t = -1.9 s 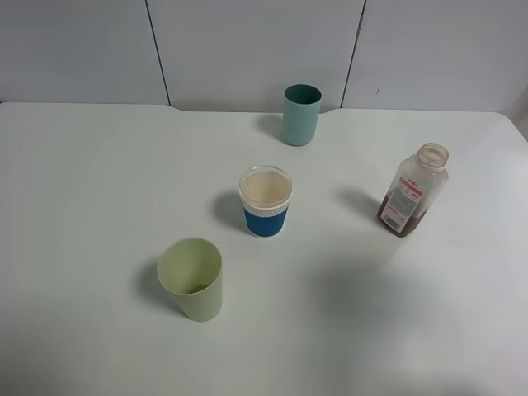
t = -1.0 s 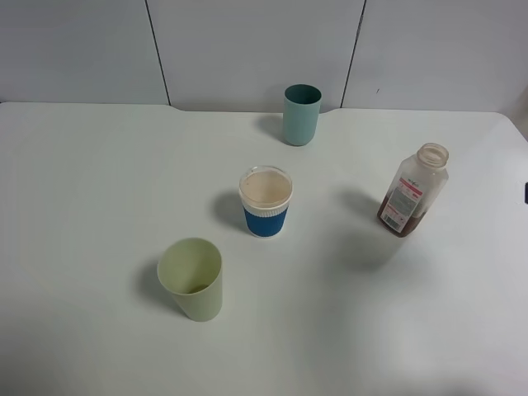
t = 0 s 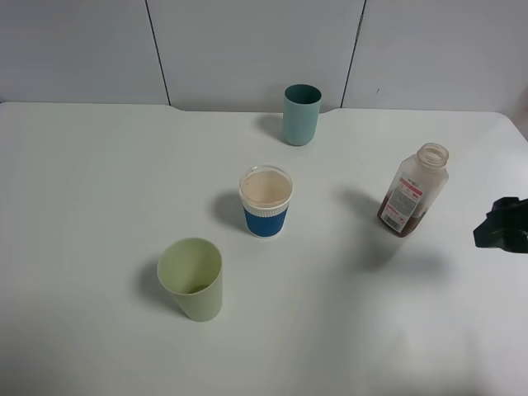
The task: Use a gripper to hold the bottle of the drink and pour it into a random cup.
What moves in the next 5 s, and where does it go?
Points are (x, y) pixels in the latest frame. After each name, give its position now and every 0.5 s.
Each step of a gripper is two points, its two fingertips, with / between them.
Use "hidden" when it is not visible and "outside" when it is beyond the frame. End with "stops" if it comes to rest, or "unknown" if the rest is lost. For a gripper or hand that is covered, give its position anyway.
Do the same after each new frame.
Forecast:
black robot gripper: (497, 202)/(526, 186) (482, 200)/(520, 178) (467, 198)/(512, 169) (440, 208)/(486, 177) (422, 197)/(469, 166) (403, 210)/(451, 180) (388, 220)/(440, 192) (382, 216)/(435, 191) (383, 211)/(431, 190) (385, 206)/(425, 191) (393, 194)/(428, 183)

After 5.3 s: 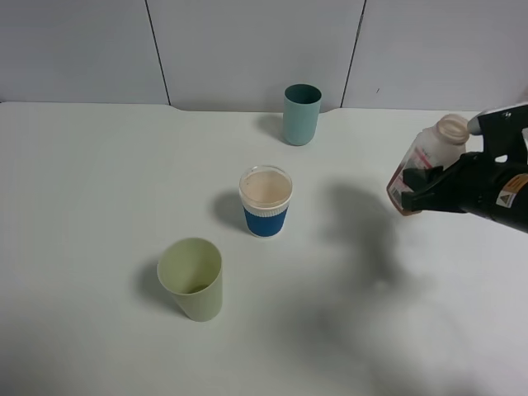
clear plastic bottle of brown drink: (427, 165) (458, 135) (480, 87) (473, 67) (465, 78) (447, 76) (423, 69) (406, 53) (391, 60) (370, 60) (356, 57)
black robot gripper: (406, 175)/(442, 166) (438, 144)/(474, 138) (468, 84)/(499, 90) (460, 61)/(492, 68) (448, 77)/(484, 79) (431, 83)/(464, 76) (411, 83)/(440, 66) (396, 72)/(424, 51) (382, 78)/(409, 57) (362, 78)/(386, 54) (350, 77)/(371, 50)

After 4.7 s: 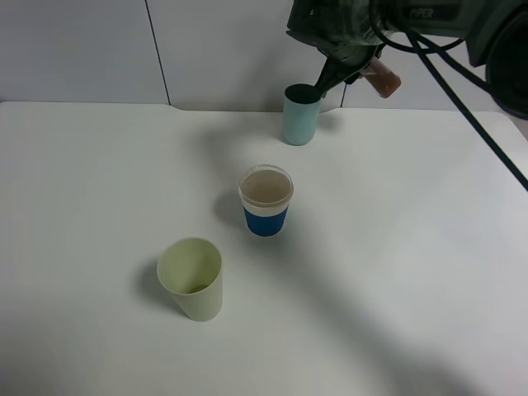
clear plastic bottle of brown drink: (359, 59) (353, 55) (348, 54) (346, 59) (347, 58) (347, 57) (348, 56) (354, 50) (355, 49) stops
black robot gripper: (351, 78)/(374, 53) (349, 76)/(368, 48) (346, 77)/(363, 48) (345, 81)/(360, 51) (346, 80)/(360, 49) (346, 79)/(360, 48) (347, 78)/(360, 47) (353, 73)/(365, 40) (355, 71)/(365, 37) (356, 69)/(364, 36) (358, 68)/(363, 34)

